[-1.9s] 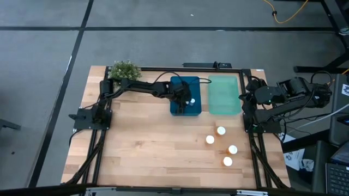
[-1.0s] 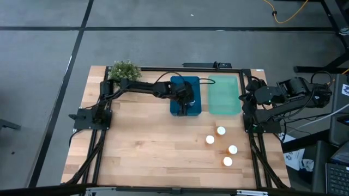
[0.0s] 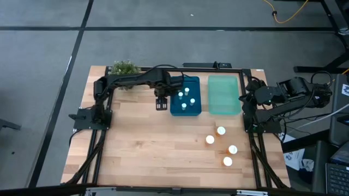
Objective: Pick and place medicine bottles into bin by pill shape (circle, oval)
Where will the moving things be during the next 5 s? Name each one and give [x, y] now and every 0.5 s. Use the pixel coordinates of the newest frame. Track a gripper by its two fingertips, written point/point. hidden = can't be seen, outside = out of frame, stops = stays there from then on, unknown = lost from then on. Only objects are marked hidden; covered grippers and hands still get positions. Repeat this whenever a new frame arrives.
robot's left gripper: [162, 95]/[162, 101] [148, 100]/[148, 108] [137, 99]/[140, 105] [142, 98]/[145, 104] [143, 105]/[144, 112] stops
robot's right gripper: [239, 100]/[240, 99] [236, 103]/[237, 102] [232, 106]/[233, 105] [232, 107]/[233, 106] [232, 109]/[233, 108] [226, 114]/[226, 112] [224, 115]/[225, 113] [222, 116]/[224, 112] [222, 117]/[224, 112] [232, 134]/[234, 129] [230, 134]/[232, 129]

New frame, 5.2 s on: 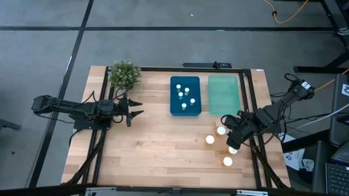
robot's right gripper: [227, 135]/[229, 130] [225, 133]/[230, 127] [222, 138]/[228, 132] [221, 135]/[228, 132] [221, 138]/[229, 134] [221, 140]/[228, 135] [218, 134]/[224, 129] [217, 133]/[223, 127] [217, 133]/[223, 128] [220, 132]/[225, 127] [218, 103]/[224, 98]

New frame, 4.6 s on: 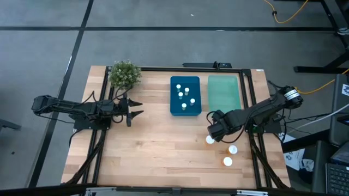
robot's right gripper: [221, 129]/[227, 124] [216, 97]/[222, 92] [218, 86]/[224, 83] [219, 89]/[225, 85] [218, 87]/[225, 83] [218, 91]/[226, 86] [217, 124]/[223, 118] [214, 135]/[221, 129] [214, 137]/[219, 129] [210, 139]/[216, 128] [211, 146]/[214, 133]

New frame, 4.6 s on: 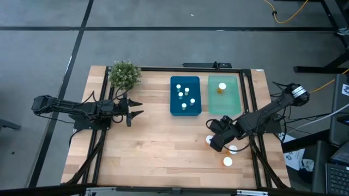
orange pill bottle with white cap: [209, 140] hidden hidden hidden hidden hidden hidden hidden hidden [219, 100] [219, 100]
robot's right gripper: [210, 141]/[215, 129] [211, 146]/[213, 133] [208, 147]/[210, 135] [209, 144]/[210, 136] [208, 133]/[212, 127] [220, 107]/[227, 104] [216, 100]/[222, 98] [216, 100]/[222, 97] [215, 98]/[222, 95] [218, 111]/[224, 108] [223, 134]/[226, 131]

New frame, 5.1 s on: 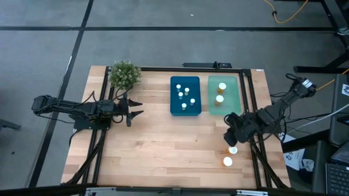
orange pill bottle with white cap: [232, 150] [232, 150] [232, 150] [232, 150] [231, 150] [231, 150] [231, 150] [230, 148] [228, 140] hidden hidden
robot's right gripper: [224, 135]/[228, 131] [229, 140]/[234, 130] [235, 146]/[236, 134] [243, 154]/[243, 141] [233, 155]/[234, 142] [231, 155]/[231, 141] [231, 154]/[231, 142] [229, 150]/[230, 142] [225, 144]/[227, 137] [226, 113]/[232, 109] [225, 101]/[232, 99]

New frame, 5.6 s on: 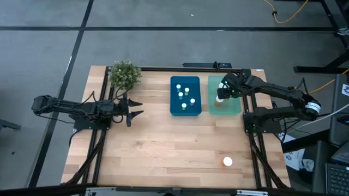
robot's right gripper: [225, 95]/[232, 95] [225, 95]/[232, 94] [223, 96]/[230, 95] [225, 96]/[232, 95] [224, 96]/[234, 94] [219, 96]/[229, 93] [223, 114]/[231, 107] [232, 135]/[236, 124] [243, 154]/[242, 142] [237, 167]/[235, 155] [228, 169]/[225, 156]

